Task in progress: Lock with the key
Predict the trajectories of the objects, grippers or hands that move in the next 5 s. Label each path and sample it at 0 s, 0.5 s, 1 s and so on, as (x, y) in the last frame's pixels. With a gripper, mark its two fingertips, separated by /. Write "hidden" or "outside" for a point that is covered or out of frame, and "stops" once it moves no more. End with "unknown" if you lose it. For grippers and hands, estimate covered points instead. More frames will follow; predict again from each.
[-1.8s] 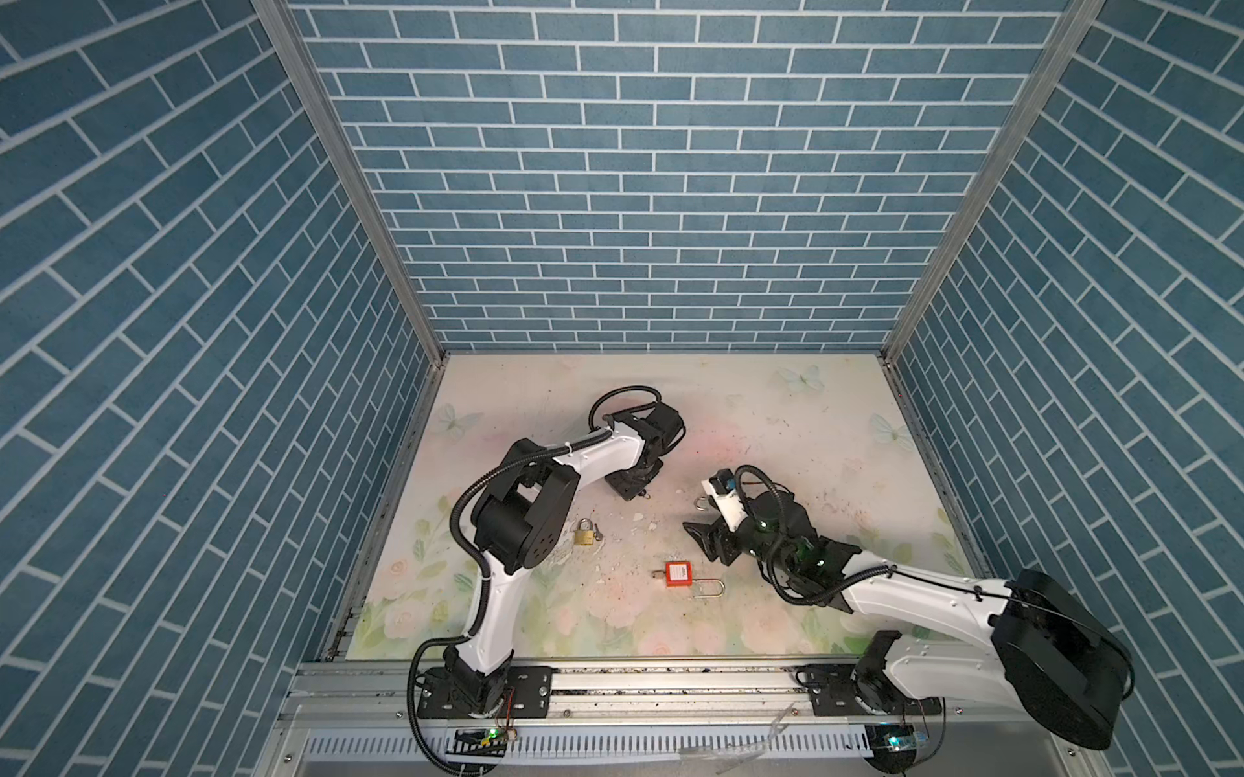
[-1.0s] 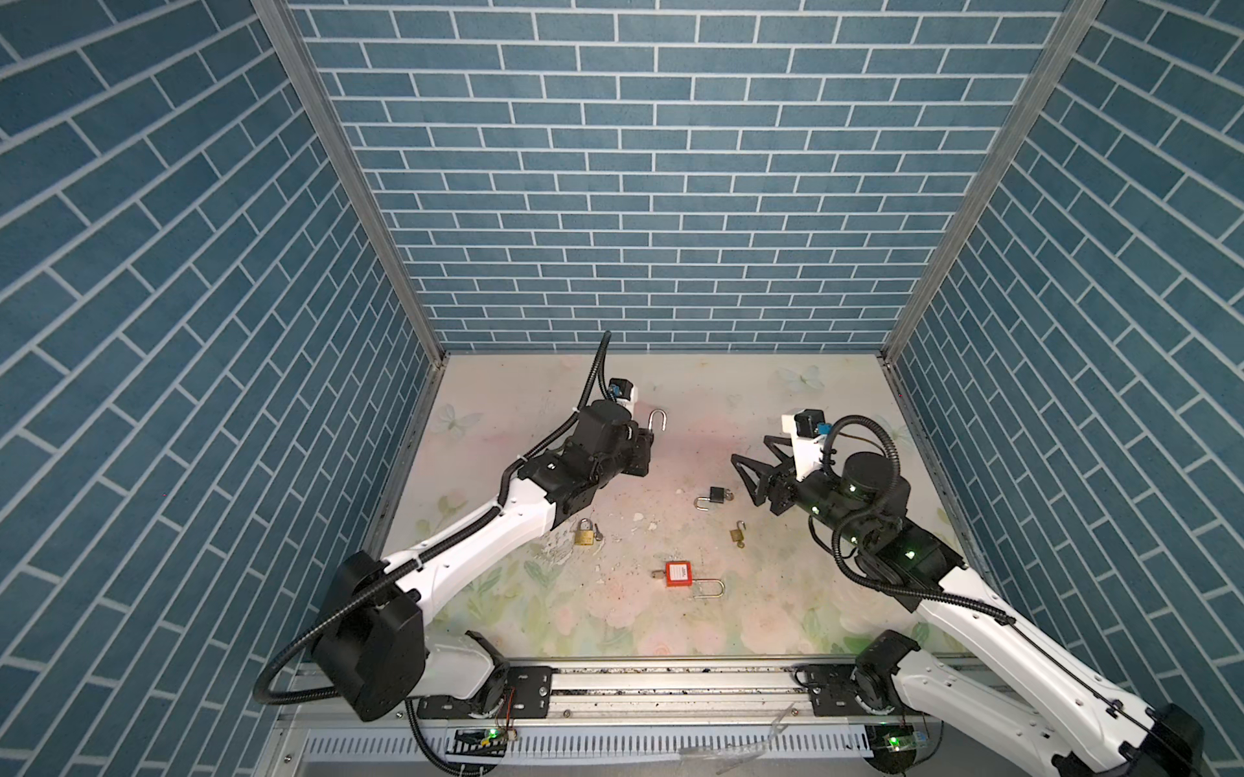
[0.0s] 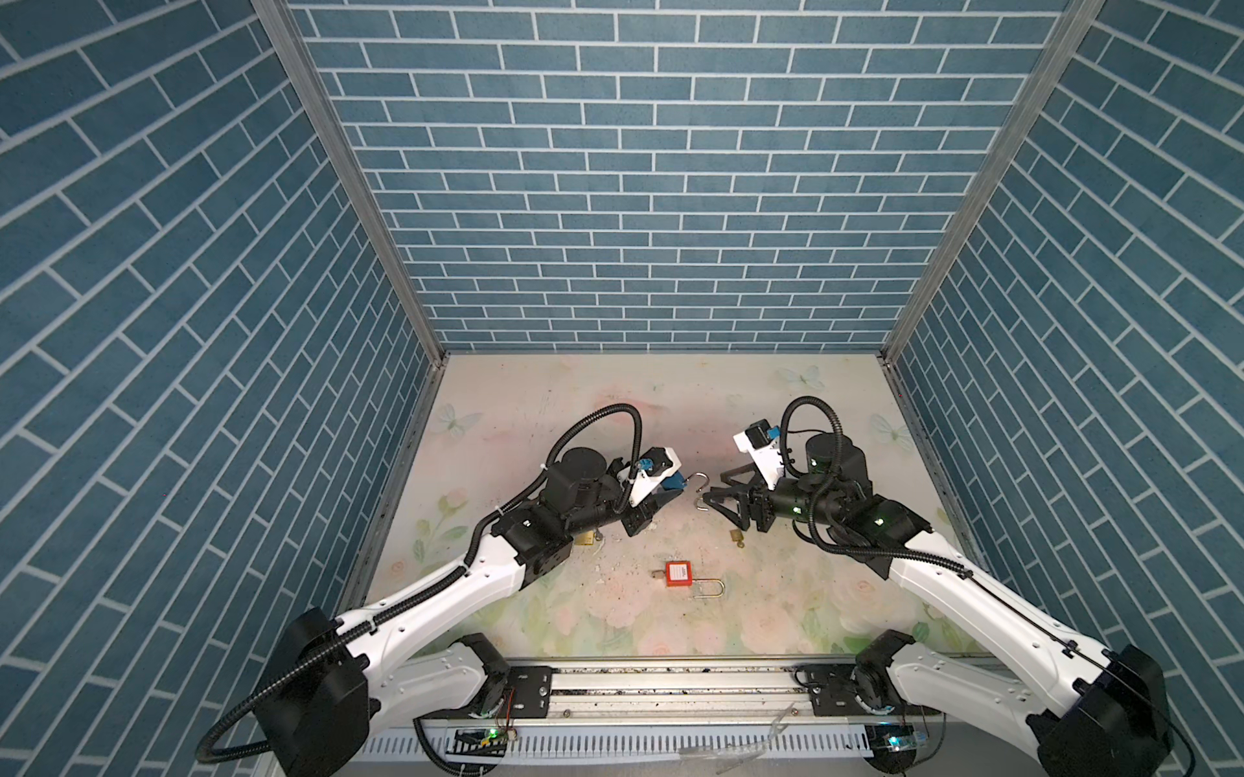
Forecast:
blue padlock: (682, 482) (686, 490) (694, 498) (694, 502) (694, 505) (694, 503) (694, 503) (692, 503) (689, 502) (687, 500) (682, 524)
red padlock: (688, 577) (688, 577) (688, 577) (688, 577) (688, 577) (688, 577) (688, 577) (688, 577) (688, 577) (688, 577) (687, 602)
robot's left gripper: (671, 472)/(682, 491) (677, 478)/(686, 499) (680, 489)/(688, 510) (681, 490)/(688, 511) (683, 491)/(689, 512) (684, 493)/(691, 514) (687, 493)/(695, 513) (686, 491)/(694, 511) (683, 490)/(691, 509) (681, 488)/(689, 506) (727, 429)/(730, 435)
robot's right gripper: (705, 497)/(721, 478) (704, 481)/(725, 465) (723, 469)/(748, 458) (709, 489)/(727, 486) (703, 494)/(713, 493) (704, 490)/(706, 489) (703, 490)/(704, 490) (699, 489)/(701, 488) (694, 490)/(695, 489) (689, 490)/(691, 490) (682, 538)/(684, 537)

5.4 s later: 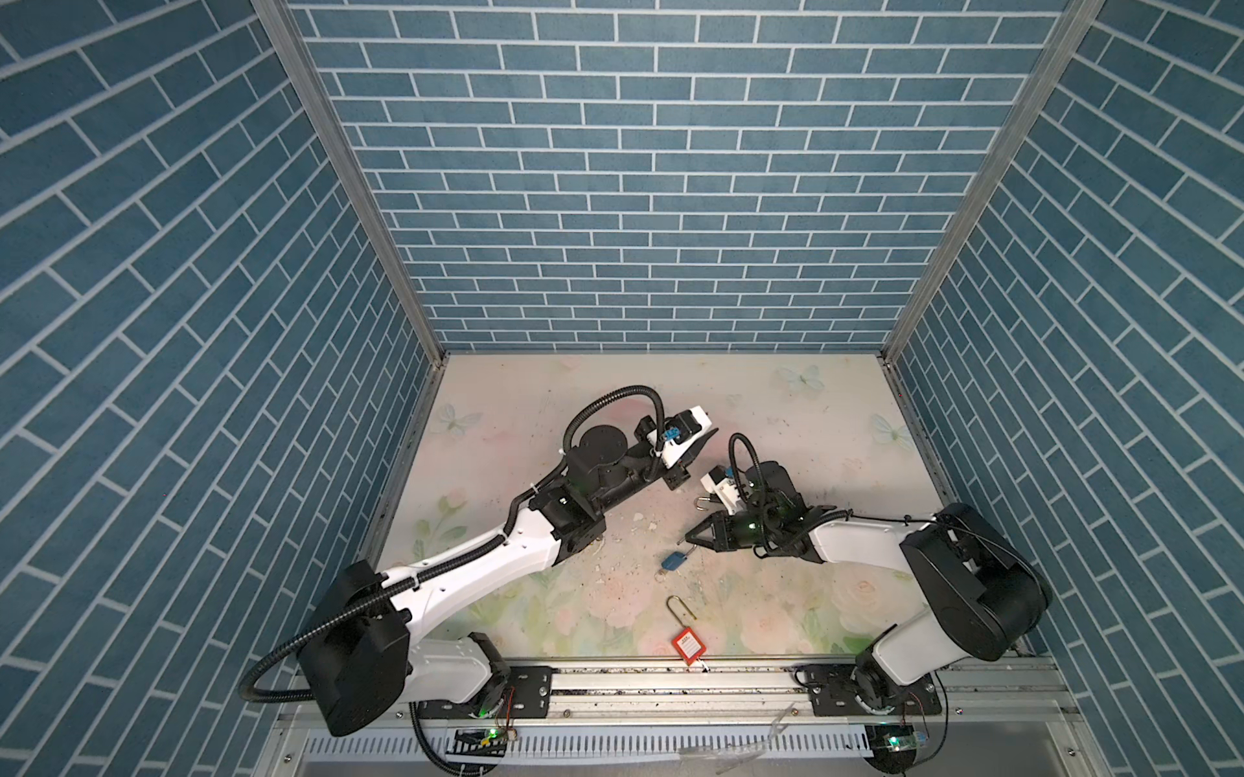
blue padlock: (676, 557) (671, 524) (671, 524) hidden hidden hidden hidden hidden hidden hidden hidden
small key: (659, 571) (651, 534) (651, 534) hidden hidden hidden hidden hidden hidden hidden hidden
robot's left gripper: (708, 415)/(717, 429) (642, 416)/(677, 446) (648, 459)/(676, 492) (658, 492)/(675, 527) (664, 513)/(678, 546) (663, 515)/(676, 545) (665, 520)/(672, 536) (686, 502)/(692, 522) stops
robot's right gripper: (687, 538)/(689, 538) (682, 509)/(683, 509) (682, 507)/(688, 508) (696, 520)/(703, 521) (719, 497)/(729, 498) (729, 499)/(739, 501) (731, 499)/(741, 500) (747, 479)/(757, 481) (725, 497)/(733, 497) (712, 511)/(716, 510) (709, 509)/(710, 509)

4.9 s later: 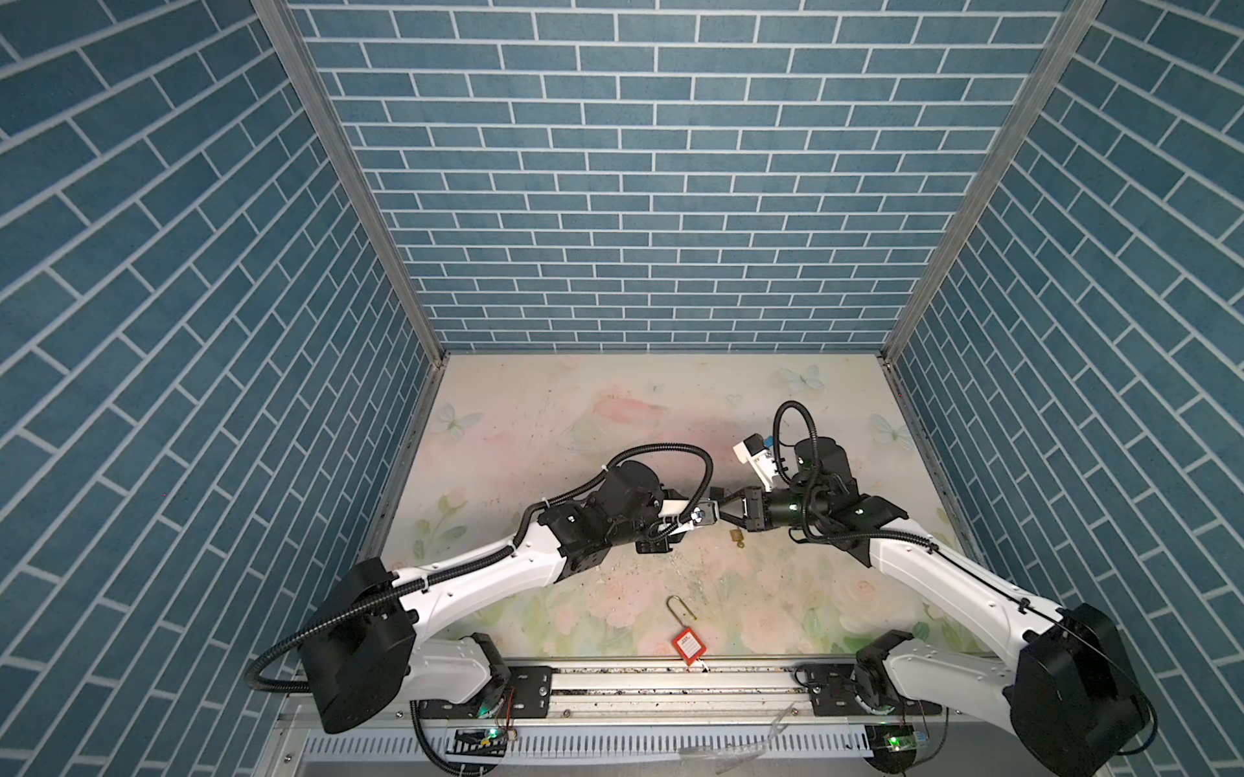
blue padlock: hidden hidden hidden hidden hidden hidden hidden hidden hidden (694, 466) (667, 462)
robot's left gripper: (688, 502)/(691, 524) (688, 503)/(691, 524) (683, 500)/(687, 521) (681, 498)/(685, 519) (685, 494)/(690, 514) (690, 490)/(695, 510) (692, 487)/(698, 507) (691, 481)/(698, 500) (693, 481)/(700, 500) (692, 454)/(707, 470) (653, 445)/(668, 441)
robot's right gripper: (710, 509)/(711, 509) (708, 512)/(709, 512) (702, 509)/(702, 509) (699, 508)/(700, 508) (702, 502)/(702, 502) (704, 499)/(705, 499) (703, 497)/(704, 496) (699, 492)/(700, 491) (700, 490)/(701, 490) (734, 447)/(745, 439) (721, 500)/(731, 488)

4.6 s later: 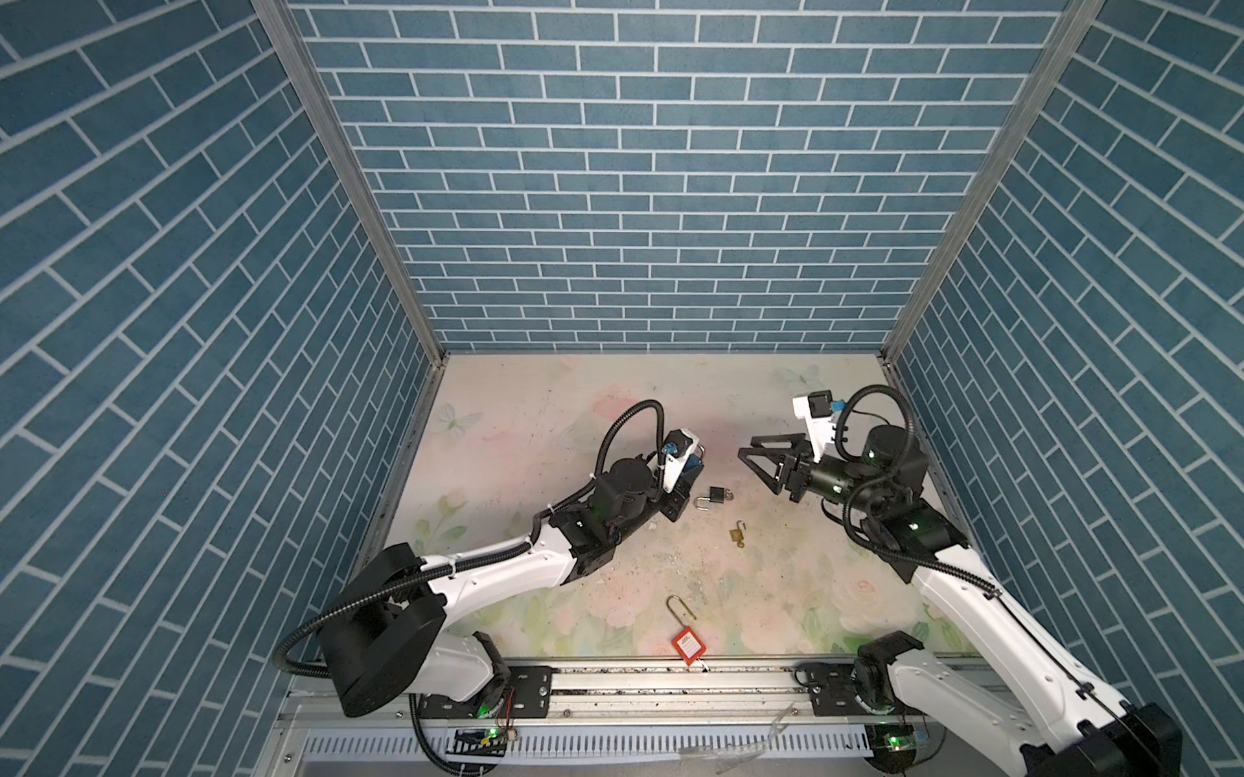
blue padlock: (694, 466) (661, 461) (647, 462) (643, 466) (641, 468) (614, 452) (593, 439) hidden hidden hidden (614, 478)
robot's left gripper: (685, 453)/(701, 466) (649, 449)/(662, 441) (641, 463)/(649, 450) (638, 469)/(645, 455) (637, 470)/(644, 456) (629, 465)/(635, 450) (585, 436)/(596, 423) (603, 482)/(620, 478) (607, 478)/(624, 480) (601, 468)/(633, 472) (557, 424)/(601, 422)
robot's right gripper: (740, 451)/(752, 441) (713, 497)/(723, 486) (671, 478)/(679, 469) (658, 472)/(662, 468) (657, 473)/(657, 473) (657, 474)/(658, 474) (673, 481)/(674, 481) (677, 488)/(677, 488) (677, 489)/(678, 489) (677, 487)/(678, 487) (658, 473)/(658, 473)

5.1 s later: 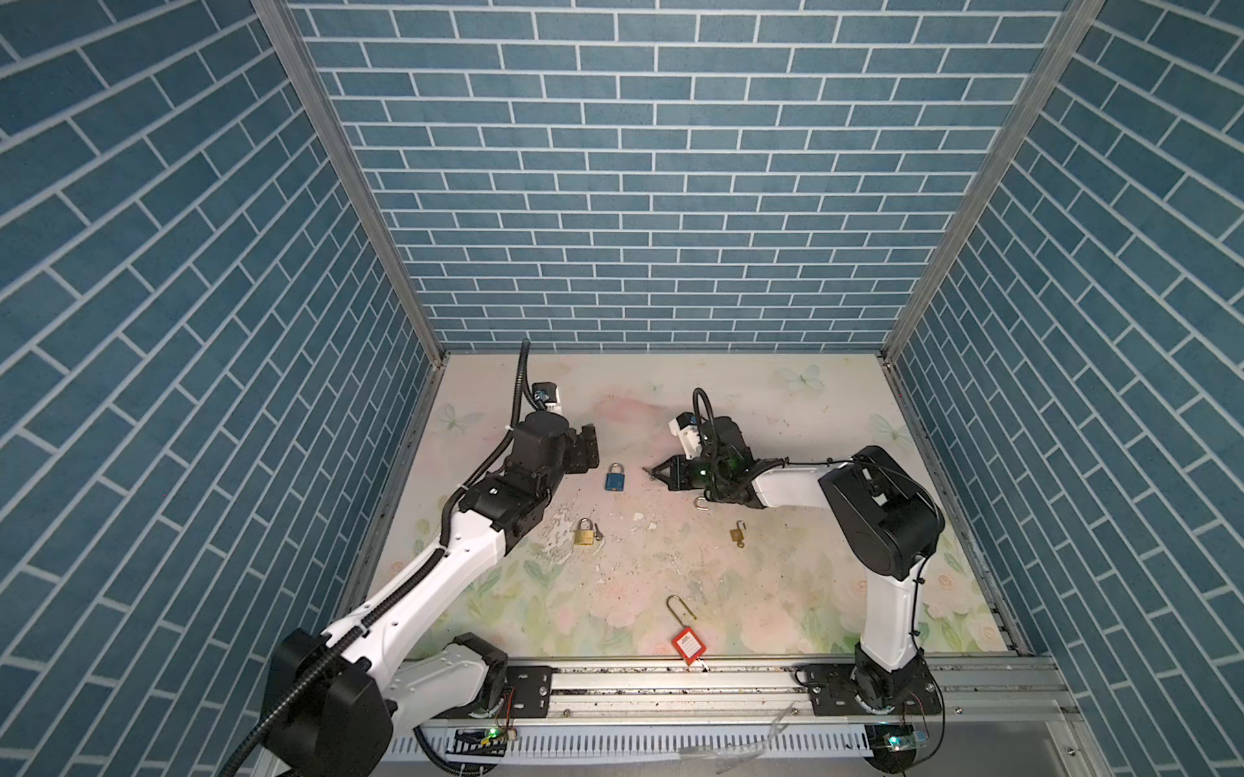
robot's left gripper: (547, 430)/(592, 428) (543, 434)/(587, 432) (545, 433)/(590, 432) (546, 433)/(590, 432) (523, 454)/(563, 439) (612, 550)/(649, 528) (656, 636)/(690, 608) (663, 650)/(692, 624) (675, 644)/(691, 628) (657, 586)/(675, 573) (672, 488)/(691, 498)
robot's right gripper: (653, 472)/(654, 472) (638, 471)/(638, 471) (631, 473)/(632, 473) (623, 476)/(631, 477) (636, 466)/(655, 465) (692, 485)/(715, 479) (724, 497)/(749, 494) (730, 498)/(755, 495) (731, 496)/(755, 493) (735, 491)/(758, 490) (756, 454)/(776, 456)

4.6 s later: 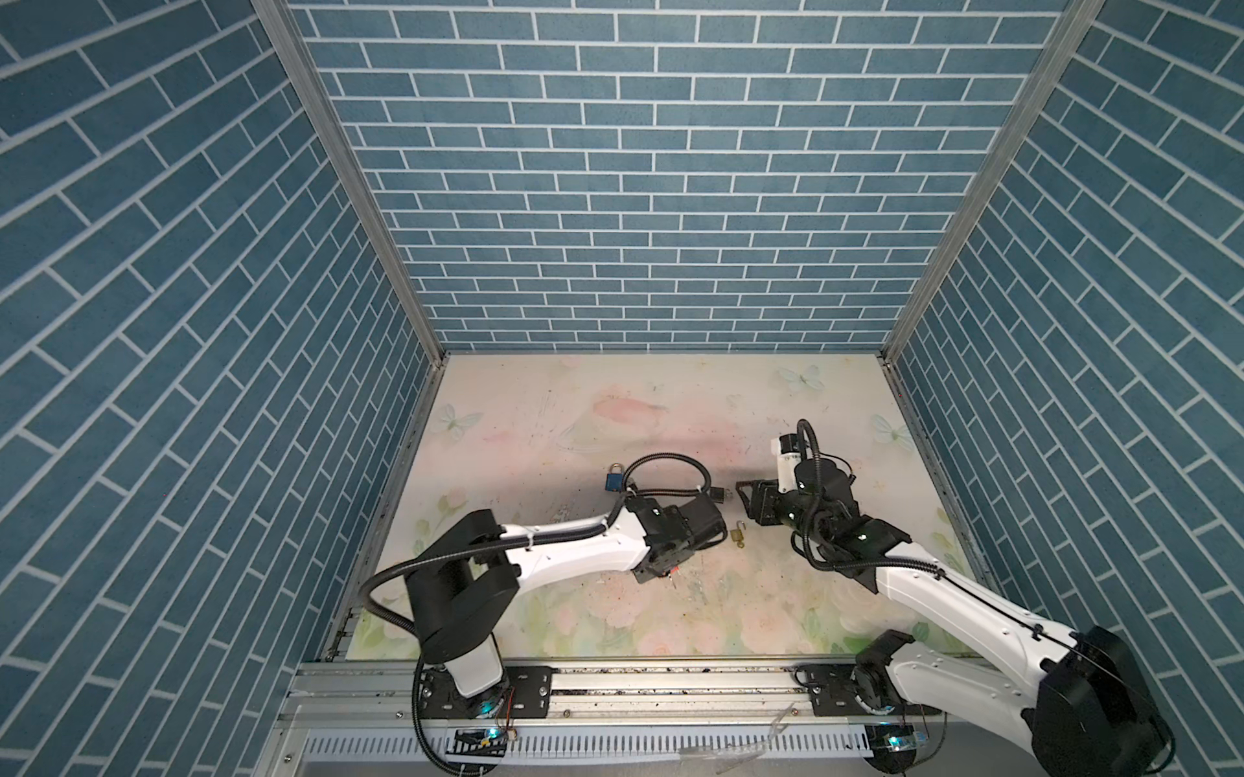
robot's left gripper: (650, 558)/(669, 548) (678, 484)/(695, 499) (691, 519)/(698, 542) (686, 503)/(695, 524) (692, 505)/(700, 526) stops
robot's right gripper: (738, 485)/(761, 485) (757, 454)/(775, 457) (741, 499)/(753, 504) (728, 522)/(739, 531) (720, 519)/(728, 527) (721, 514)/(728, 520) (724, 512)/(725, 513) (725, 510)/(726, 510) (721, 512)/(722, 512) stops

